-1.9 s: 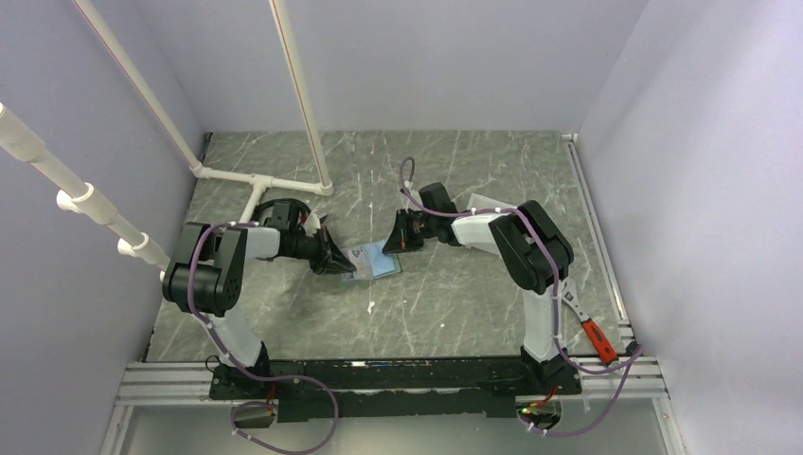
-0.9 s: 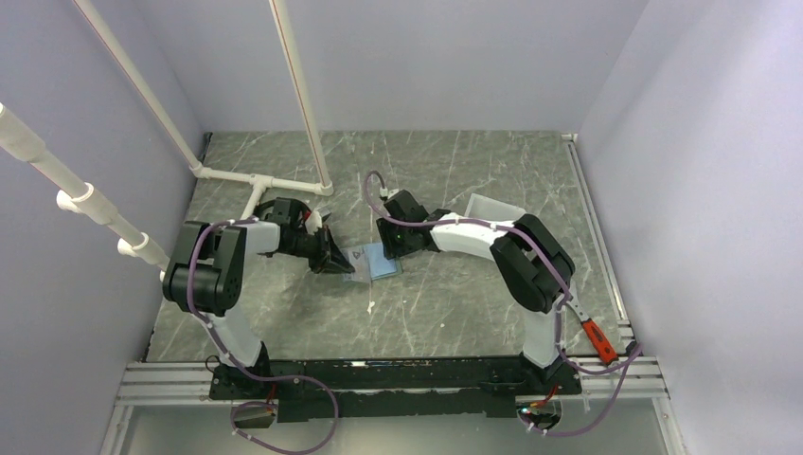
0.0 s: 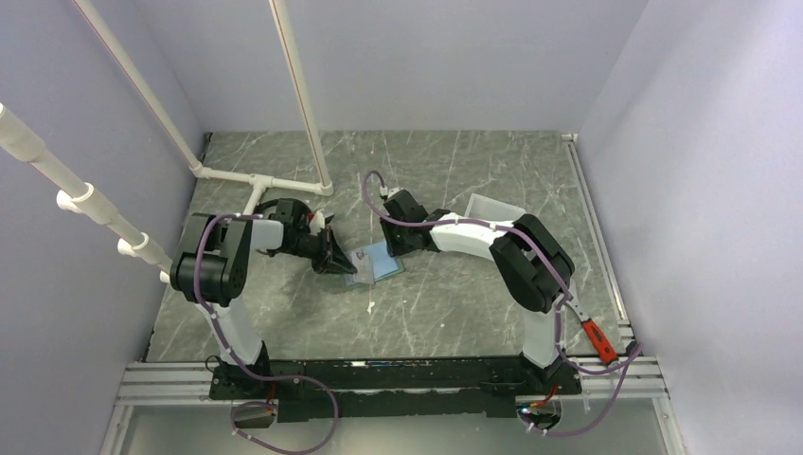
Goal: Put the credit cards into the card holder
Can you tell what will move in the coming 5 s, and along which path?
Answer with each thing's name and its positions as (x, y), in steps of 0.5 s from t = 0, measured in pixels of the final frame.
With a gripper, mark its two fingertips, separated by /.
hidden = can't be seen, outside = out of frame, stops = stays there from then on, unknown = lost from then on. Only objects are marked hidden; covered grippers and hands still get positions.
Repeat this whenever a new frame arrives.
robot's left gripper: (356, 270)/(356, 270) (358, 265)/(358, 265) (362, 267)/(362, 267) (361, 268)/(361, 268) (366, 267)/(366, 267) (373, 267)/(373, 267) (369, 268)/(375, 262) (366, 259)/(367, 258) (365, 267)/(365, 267) stops
robot's right gripper: (389, 252)/(395, 250) (389, 252)/(395, 250) (389, 252)/(395, 249) (388, 252)/(394, 250) (386, 254)/(396, 251) (391, 260)/(394, 260) (391, 260)/(393, 261) (388, 264)/(391, 264) (386, 258)/(393, 258) (381, 261)/(387, 262) (380, 263)/(385, 264)

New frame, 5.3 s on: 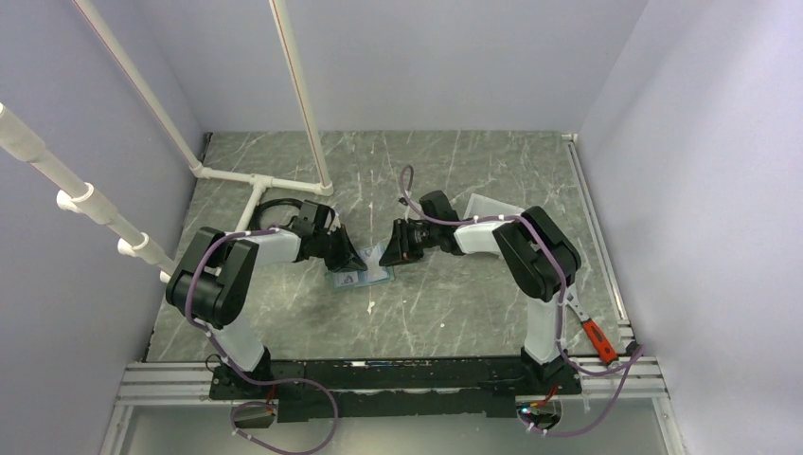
robot's left gripper: (366, 268)/(366, 268) (364, 268)/(365, 268) (349, 261)/(358, 256) (337, 258)/(348, 249) stops
robot's right gripper: (379, 264)/(383, 264) (377, 265)/(381, 265) (364, 264)/(369, 263) (352, 263)/(358, 263) (351, 263)/(357, 263) (351, 263)/(357, 262) (348, 268)/(356, 266) (349, 266)/(354, 264) (350, 268)/(354, 267) (351, 270)/(361, 268) (353, 269)/(365, 266)

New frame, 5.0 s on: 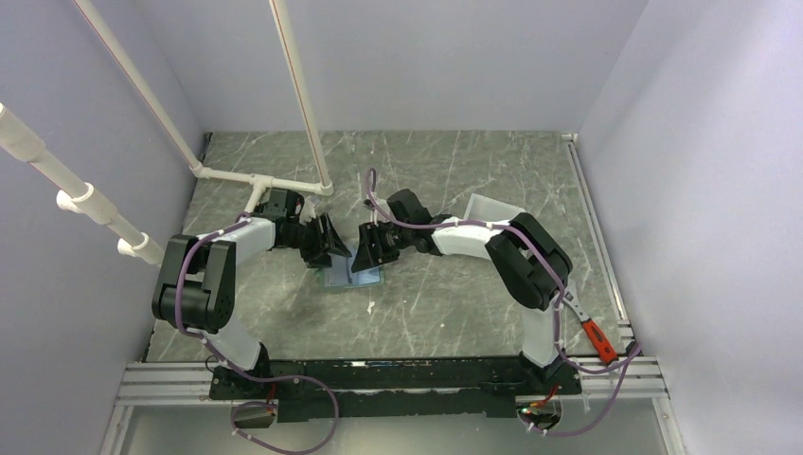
robot's left gripper: (338, 264)/(350, 255) (338, 265)/(351, 255) (338, 264)/(351, 255) (338, 264)/(351, 255) (338, 264)/(351, 255) (336, 265)/(351, 255) (315, 257)/(338, 246) (341, 240)/(363, 234) (340, 255)/(363, 252) stops
robot's right gripper: (353, 269)/(365, 266) (344, 273)/(366, 263) (351, 267)/(377, 253) (335, 271)/(361, 256) (337, 275)/(362, 261) (354, 268)/(371, 259) (392, 255)/(419, 245) (481, 200)/(508, 207) (499, 211)/(519, 223) (511, 218)/(536, 233) (510, 220)/(541, 230)

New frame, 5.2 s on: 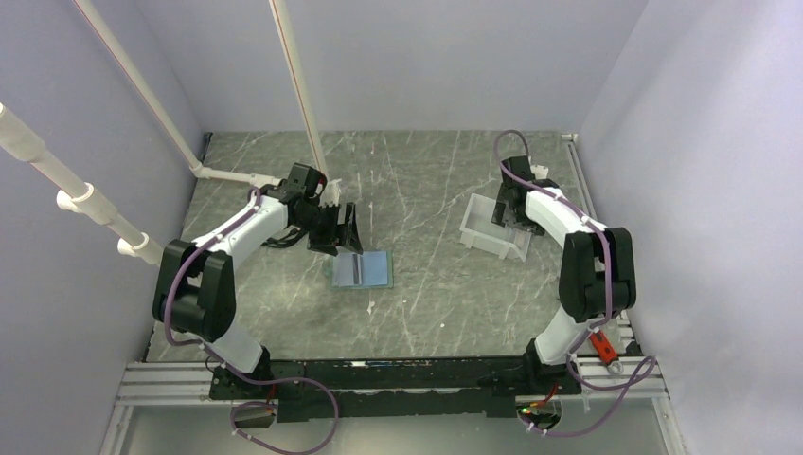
silver credit card: hidden hidden hidden hidden hidden hidden hidden (424, 217) (396, 244) (373, 265) (369, 265)
robot's left gripper: (338, 253)/(362, 251) (338, 253)/(362, 251) (339, 254)/(362, 251) (339, 254)/(363, 251) (339, 254)/(363, 251) (339, 254)/(363, 251) (339, 254)/(362, 251) (320, 266)/(344, 257) (323, 276)/(341, 268) (323, 276)/(336, 270) (332, 277)/(337, 275)
robot's right gripper: (507, 225)/(536, 232) (514, 232)/(534, 236) (519, 233)/(534, 235) (524, 233)/(533, 234) (527, 232)/(530, 233) (524, 227)/(525, 227) (519, 203)/(519, 203) (395, 231)/(395, 231) (380, 254)/(381, 254) (379, 259)/(379, 259) (373, 258)/(373, 259)

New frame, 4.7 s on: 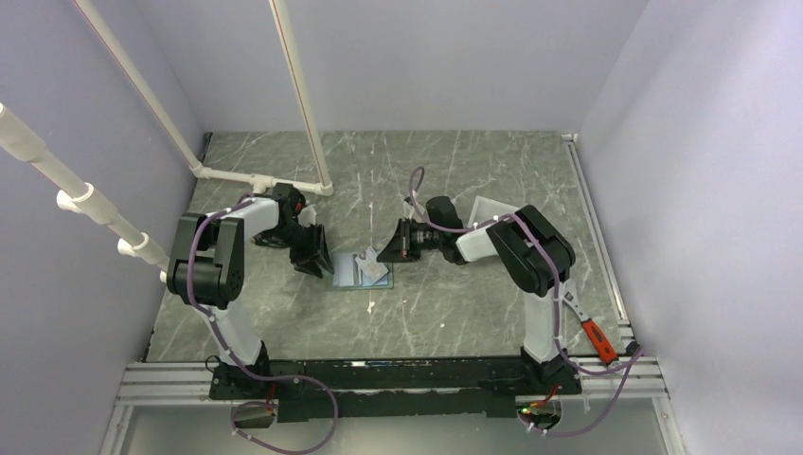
silver credit card: (371, 265) (369, 264) (369, 262) (367, 264) (365, 267) (361, 268) (356, 268) (352, 269) (349, 270) (346, 270) (343, 270)
robot's left gripper: (324, 276)/(334, 272) (337, 279)/(337, 279) (338, 279)/(338, 279) (339, 280)/(339, 280) (339, 280)/(339, 280) (340, 281)/(340, 281) (340, 281)/(340, 281) (340, 281)/(340, 281) (320, 281)/(323, 280) (302, 262)/(327, 258) (351, 204)/(376, 202)
robot's right gripper: (377, 259)/(377, 259) (373, 258)/(373, 258) (375, 257)/(375, 257) (374, 257)/(374, 257) (372, 264)/(373, 265) (369, 269)/(373, 270) (359, 274)/(367, 273) (351, 278)/(360, 275) (352, 275)/(370, 269) (397, 245)/(426, 232) (489, 202)/(527, 208)

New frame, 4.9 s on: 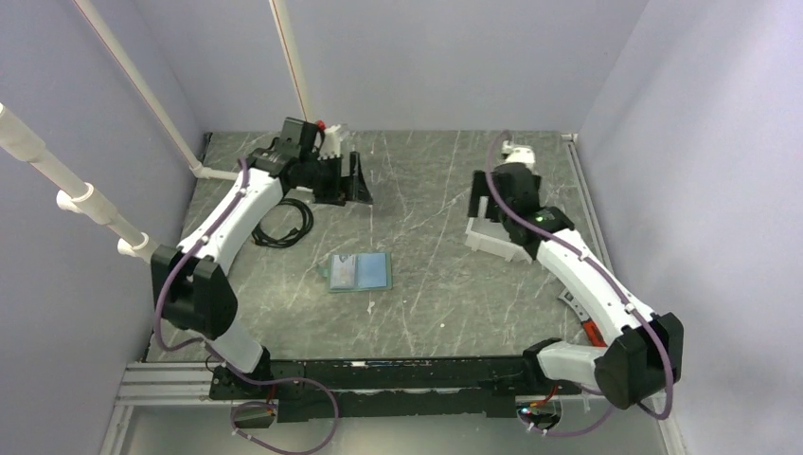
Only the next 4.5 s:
orange credit card: hidden (517, 235) (517, 235) (515, 235) (512, 234) (508, 234) (495, 230) (484, 228) (476, 229) (469, 230)
robot's left gripper: (347, 203)/(372, 201) (352, 228)/(377, 229) (352, 229)/(378, 231) (353, 230)/(379, 232) (355, 231)/(380, 234) (356, 233)/(381, 236) (357, 235)/(382, 238) (358, 238)/(383, 242) (362, 243)/(387, 247) (403, 235)/(421, 230)
robot's right gripper: (477, 202)/(514, 205) (517, 223)/(552, 234) (516, 231)/(544, 238) (524, 231)/(544, 236) (530, 229)/(543, 232) (522, 227)/(542, 233) (499, 227)/(533, 235) (486, 220)/(516, 229) (479, 215)/(502, 227) (468, 227)/(473, 232)

